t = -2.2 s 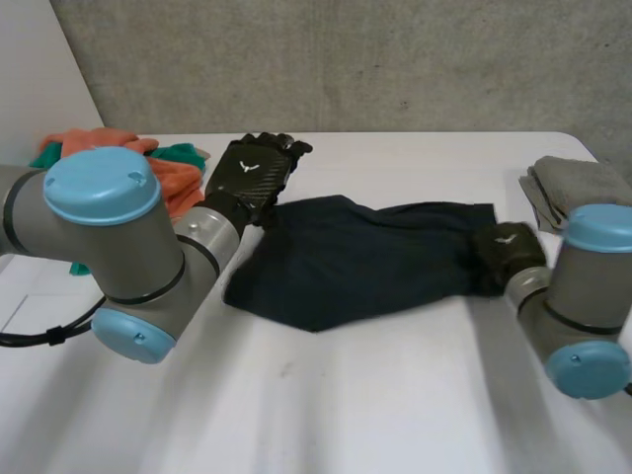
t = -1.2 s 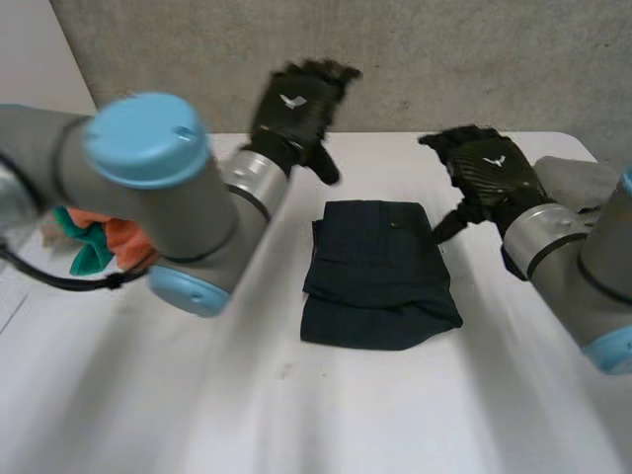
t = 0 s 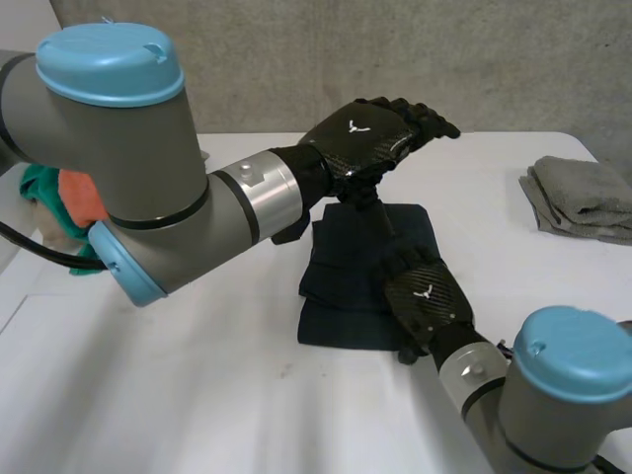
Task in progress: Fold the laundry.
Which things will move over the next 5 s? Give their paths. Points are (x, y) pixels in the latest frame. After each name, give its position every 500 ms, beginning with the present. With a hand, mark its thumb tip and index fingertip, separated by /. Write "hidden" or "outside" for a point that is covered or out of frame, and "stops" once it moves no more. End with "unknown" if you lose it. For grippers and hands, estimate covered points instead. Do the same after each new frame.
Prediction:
dark navy shorts: (373, 276) (368, 250) (496, 116) (565, 165) (577, 188) stops
orange towel: (138, 198) (138, 198) (138, 198) (138, 198) (138, 198) (138, 198) (169, 190) (245, 170) (299, 171) (318, 203) (336, 235)
left robot hand: (392, 237)/(458, 134) (376, 233)/(459, 139) (381, 198)/(460, 82) (381, 212)/(453, 96) (290, 210)/(345, 112) (177, 201)/(213, 121) (150, 182)/(172, 120) (253, 149)/(268, 100) (303, 138)/(315, 101) (276, 163)/(289, 133) (249, 188)/(263, 164)
right robot hand: (406, 357)/(377, 272) (395, 275)/(380, 235) (531, 135)/(522, 101) (607, 188)/(601, 156) (572, 226)/(555, 176) (515, 248)/(484, 174) (486, 261)/(449, 173) (500, 263)/(468, 173) (501, 264)/(474, 179) (484, 263)/(461, 196) (467, 261)/(447, 212)

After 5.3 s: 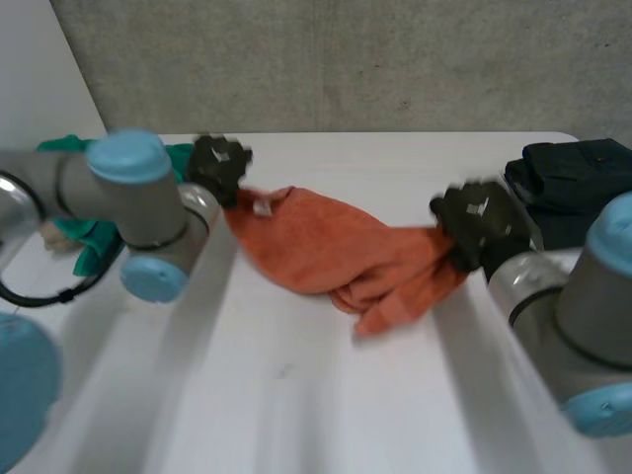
orange towel: (348, 255) (392, 212) (379, 234) (370, 215) (341, 178) (384, 212) (337, 100) (324, 242) (327, 243) (329, 243) (335, 233)
left robot hand: (233, 202)/(247, 183) (192, 153)/(192, 133) (213, 163)/(210, 143) (212, 114)/(207, 96) (146, 71)/(138, 51) (183, 139)/(178, 120) (153, 80)/(143, 49) (191, 284)/(184, 216) (187, 290)/(191, 236) (183, 296)/(198, 257) (166, 256)/(182, 227)
right robot hand: (456, 261)/(438, 222) (496, 143)/(474, 103) (481, 230)/(457, 149) (435, 283)/(424, 231) (502, 148)/(491, 120) (512, 171)/(491, 148) (468, 112)/(450, 81) (429, 298)/(403, 269) (429, 300)/(403, 269) (430, 301)/(404, 269) (462, 268)/(435, 239)

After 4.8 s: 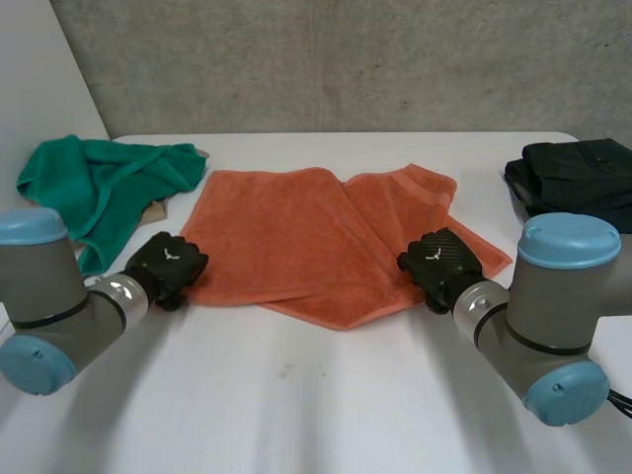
orange towel: (331, 244) (341, 218) (349, 159) (351, 157) (355, 207) (340, 199) (321, 174) (301, 148) (284, 204) (290, 229) (306, 218)
left robot hand: (181, 299)/(202, 269) (143, 191)/(151, 165) (162, 73)/(162, 49) (178, 144)/(178, 122) (173, 169)/(174, 148) outside outside outside (160, 41)/(160, 18) (165, 65)/(163, 41) (134, 90)/(133, 67)
right robot hand: (431, 301)/(404, 270) (510, 219)/(482, 193) (528, 106)/(513, 76) (484, 166)/(468, 140) (494, 248)/(478, 186) (497, 272)/(479, 207) (495, 283)/(474, 227) (493, 294)/(468, 247) (482, 310)/(460, 251) (451, 325)/(432, 278) outside

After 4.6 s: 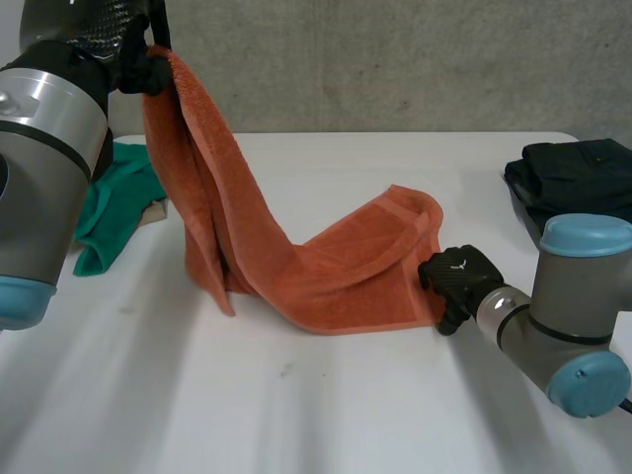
orange towel: (291, 232) (309, 214) (327, 196) (334, 201) (338, 211) (343, 235) (349, 278) (349, 292) (346, 299) (344, 307) (347, 295)
left robot hand: (166, 71)/(164, 47) (126, 95)/(125, 72) (85, 119)/(86, 97) (104, 155)/(107, 134) (138, 195)/(144, 174) (154, 228)/(165, 206) (145, 250)/(163, 228) (138, 267)/(160, 243) (131, 283)/(155, 256) (125, 298)/(151, 269) (163, 258)/(184, 222)
right robot hand: (444, 328)/(426, 284) outside outside outside outside (533, 244)/(517, 218) (561, 267)/(537, 238) (575, 278)/(549, 249) (585, 286)/(559, 259) (595, 295)/(569, 268) (556, 269)/(537, 234)

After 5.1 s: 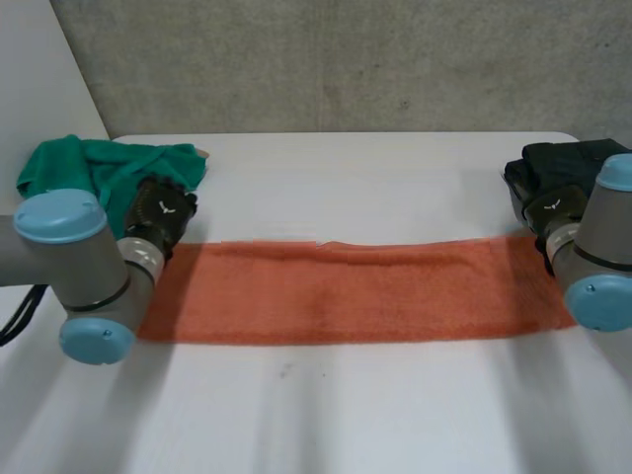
orange towel: (348, 292) (348, 292) (348, 292) (386, 306) (328, 309) (333, 312) (347, 315) (351, 319) (321, 321) stops
left robot hand: (173, 247)/(193, 209) (163, 242)/(190, 156) (176, 264)/(204, 178) (165, 253)/(192, 160) (186, 255)/(216, 159) (217, 272)/(253, 176) (203, 284)/(228, 186) (191, 287)/(206, 187) (211, 272)/(226, 170) (306, 320)/(334, 227) (263, 308)/(295, 213)
right robot hand: (546, 262)/(528, 225) (565, 289)/(536, 235) (565, 314)/(549, 292) outside (317, 335)/(286, 288) (434, 352)/(391, 277) (462, 344)/(428, 289) (444, 347)/(409, 301) (306, 370)/(245, 297) (385, 317)/(359, 232) (377, 327)/(340, 239)

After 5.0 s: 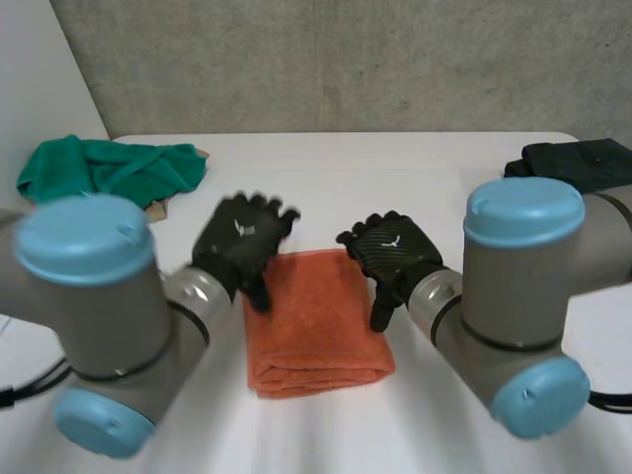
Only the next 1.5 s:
orange towel: (317, 324) (316, 324) (328, 264) (486, 133)
left robot hand: (263, 308)/(295, 213) (339, 284)/(418, 173) (346, 265)/(431, 155) (345, 214)/(421, 92)
right robot hand: (377, 327)/(340, 239) (343, 390)/(293, 302) (356, 293)/(330, 243) (518, 157)/(512, 114)

